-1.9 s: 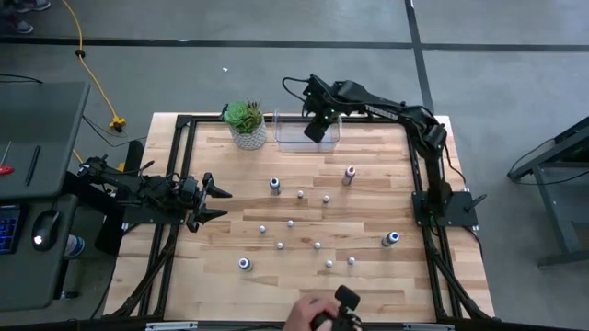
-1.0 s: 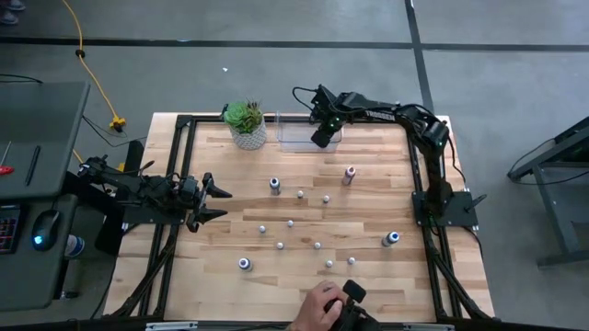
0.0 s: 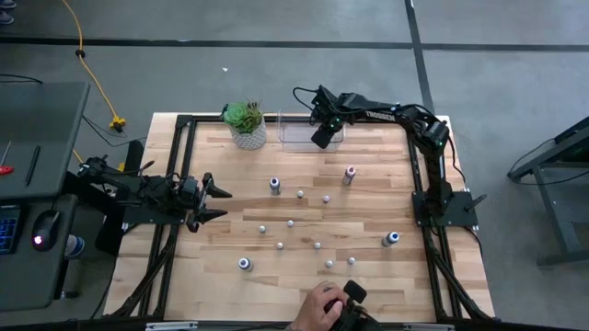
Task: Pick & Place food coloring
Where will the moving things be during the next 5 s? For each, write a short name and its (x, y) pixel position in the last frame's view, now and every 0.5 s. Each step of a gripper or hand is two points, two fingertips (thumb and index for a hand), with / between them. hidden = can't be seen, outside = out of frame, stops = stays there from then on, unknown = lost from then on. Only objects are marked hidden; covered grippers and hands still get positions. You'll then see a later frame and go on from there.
human hand: (341, 304)/(348, 298) (342, 305)/(349, 300) (354, 329)/(363, 325) outside outside outside outside outside outside outside outside
robot's right gripper: (324, 133)/(327, 129) (325, 130)/(329, 125) (322, 128)/(326, 123) (320, 172)/(320, 166) (338, 199)/(337, 192) (334, 210)/(334, 203) (333, 204)/(333, 197) (332, 200)/(331, 187) (326, 204)/(325, 191) stops

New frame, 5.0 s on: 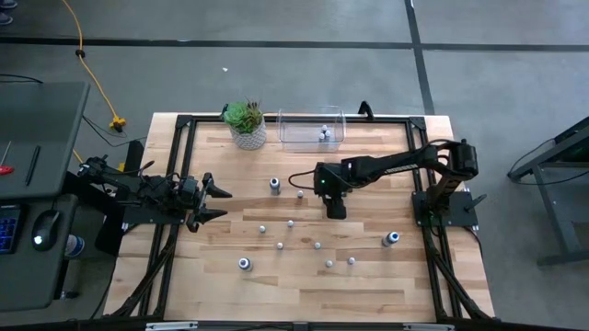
human hand: outside outside outside outside outside outside (344, 329)/(355, 329) (341, 329)/(352, 327) (345, 325)/(352, 320) (342, 324)/(349, 318) (341, 321)/(348, 316)
robot's right gripper: (325, 203)/(325, 194) (325, 201)/(325, 196) (325, 200)/(325, 197) (319, 193)/(319, 190) (308, 168)/(308, 165) (317, 127)/(319, 125) (327, 124)/(329, 122) (331, 125)/(333, 124) (329, 132)/(332, 130) (328, 136)/(330, 134) (326, 136)/(329, 135)

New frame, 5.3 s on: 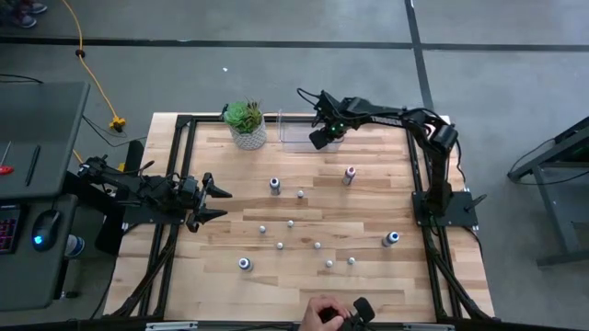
robot's right gripper: (326, 138)/(329, 136) (326, 136)/(329, 135) (326, 137)/(329, 135) (327, 137)/(330, 135) (326, 137)/(331, 134) (321, 126)/(326, 123) (315, 123)/(317, 116) (317, 159)/(315, 151) (314, 199)/(312, 186) (302, 198)/(301, 186) (300, 199)/(300, 187)

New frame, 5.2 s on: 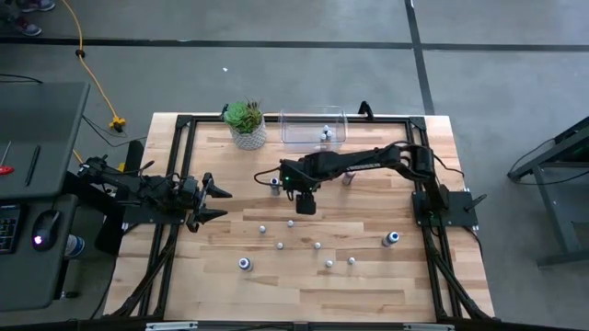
robot's right gripper: (300, 198)/(300, 187) (299, 199)/(300, 189) (300, 196)/(301, 191) (300, 195)/(300, 192) (295, 196)/(296, 193) (290, 191)/(291, 188) (292, 179)/(292, 176) (303, 152)/(303, 148) (310, 120)/(311, 117) (326, 110)/(328, 108) (326, 116)/(329, 114)

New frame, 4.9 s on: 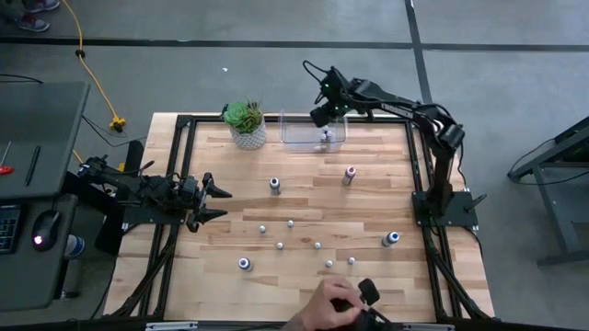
human hand: (357, 312)/(362, 304) (354, 302)/(359, 296) (350, 292)/(356, 288) (348, 286)/(354, 283) stops
robot's right gripper: (326, 113)/(329, 111) (331, 119)/(334, 118) (332, 123)/(335, 122) stops

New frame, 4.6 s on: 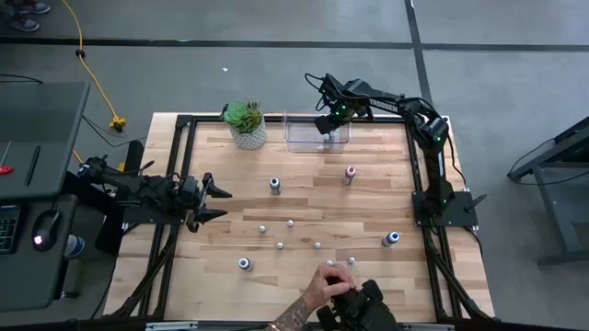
robot's right gripper: (334, 127)/(337, 126) (333, 128)/(336, 126) (332, 129)/(337, 126) (330, 130)/(339, 126) (324, 118)/(332, 112) (308, 122)/(313, 112) (313, 168)/(310, 155) (323, 210)/(318, 198) (309, 228)/(305, 216) (293, 230)/(292, 218) (292, 229)/(292, 217)

